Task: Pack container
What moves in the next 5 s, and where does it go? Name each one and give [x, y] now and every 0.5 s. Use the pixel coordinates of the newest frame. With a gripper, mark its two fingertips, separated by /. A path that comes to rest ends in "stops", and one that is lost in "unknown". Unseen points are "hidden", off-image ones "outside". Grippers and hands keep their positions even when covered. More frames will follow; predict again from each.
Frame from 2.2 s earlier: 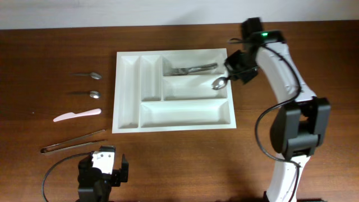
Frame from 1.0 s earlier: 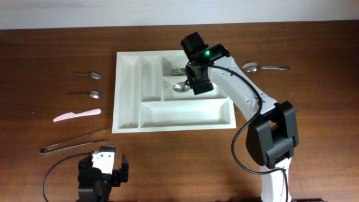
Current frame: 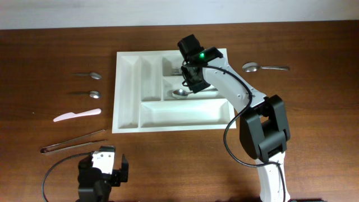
large metal spoon: [265, 67] [265, 67] [265, 67] [265, 67] [265, 67] [265, 67] [265, 67] [265, 67] [264, 68] [269, 64] [274, 51]
robot's right gripper: [190, 81]/[193, 86] [222, 41]/[233, 57] [262, 36]/[269, 52] [256, 47]/[261, 62] [263, 53]/[267, 67] [259, 58]/[264, 75] [259, 55]/[264, 72] [259, 62]/[263, 74] [259, 70]/[259, 71] [263, 70]/[263, 70] [277, 52]/[277, 52]

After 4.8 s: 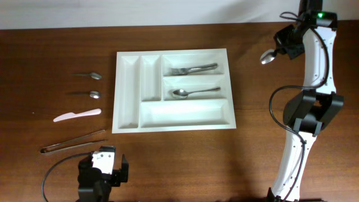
large metal spoon: [282, 48] [263, 54] [211, 63] [205, 76] [203, 90] [200, 91] stops
robot's left gripper: [94, 154]/[123, 156] [94, 154]/[123, 156] [94, 154]/[123, 156] [94, 154]/[123, 156] [94, 154]/[123, 156] [94, 154]/[123, 156] [94, 154]/[123, 156] [94, 154]/[123, 156] [94, 154]/[123, 156] [94, 154]/[123, 156] [92, 145]/[122, 146]
robot's right gripper: [277, 51]/[277, 51] [259, 58]/[259, 58] [209, 67]/[209, 67] [198, 78]/[198, 78] [200, 95]/[200, 95] [195, 89]/[198, 92] [186, 77]/[191, 81] [204, 58]/[231, 60] [266, 49]/[293, 56] [284, 51]/[309, 63] [283, 51]/[308, 63]

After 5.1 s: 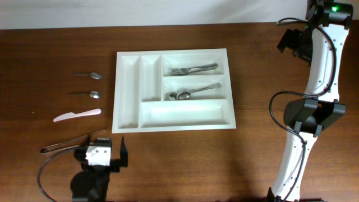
robot's left gripper: [91, 137]/[122, 139] [68, 121]/[108, 121] [89, 127]/[108, 124] [53, 151]/[73, 126] [50, 139]/[73, 114] [76, 132]/[99, 111] [57, 171]/[63, 140] [53, 176]/[51, 145] [70, 160]/[68, 133] [71, 155]/[69, 129] [72, 160]/[69, 136]

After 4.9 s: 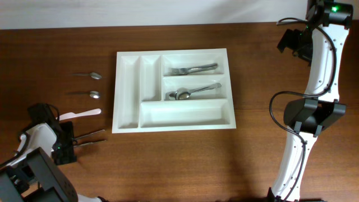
thin metal tongs: [73, 143] [73, 143] [74, 145] [72, 143] [65, 135] [67, 126] [107, 116] [146, 105] [178, 100] [183, 116] [176, 111]
robot's left gripper: [72, 161]/[70, 136] [68, 151]/[67, 139] [70, 147]/[70, 146] [71, 150]/[71, 149] [50, 132]/[51, 129] [54, 123]/[55, 120] [100, 95]/[101, 93] [151, 84]/[151, 82] [175, 98]/[175, 95] [177, 116]/[178, 113] [171, 111]/[172, 108]

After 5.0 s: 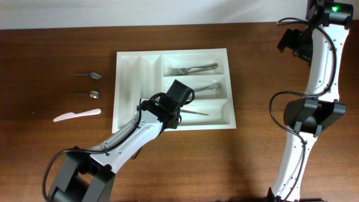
robot's left gripper: [171, 111]/[172, 108] [170, 111]/[171, 109] [170, 117]/[171, 107] [177, 104]/[179, 91] [151, 74]/[168, 69] [70, 106]/[92, 90] [83, 110]/[94, 90] [88, 127]/[88, 104] [78, 137]/[74, 120] [82, 130]/[78, 114] [82, 128]/[81, 110]

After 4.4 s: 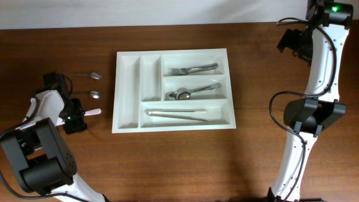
pink plastic knife: [77, 115] [77, 115] [77, 115] [77, 115] [79, 118] [80, 124] [78, 124] [77, 121] [75, 107] [73, 93] [79, 76]
robot's left gripper: [83, 132]/[79, 117] [81, 127]/[80, 109] [81, 124]/[79, 107] [83, 127]/[82, 112] [86, 129]/[86, 118] [86, 127]/[86, 126] [85, 127]/[85, 126] [83, 125]/[83, 123] [82, 122]/[82, 121] [74, 103]/[74, 102] [80, 80]/[81, 78]

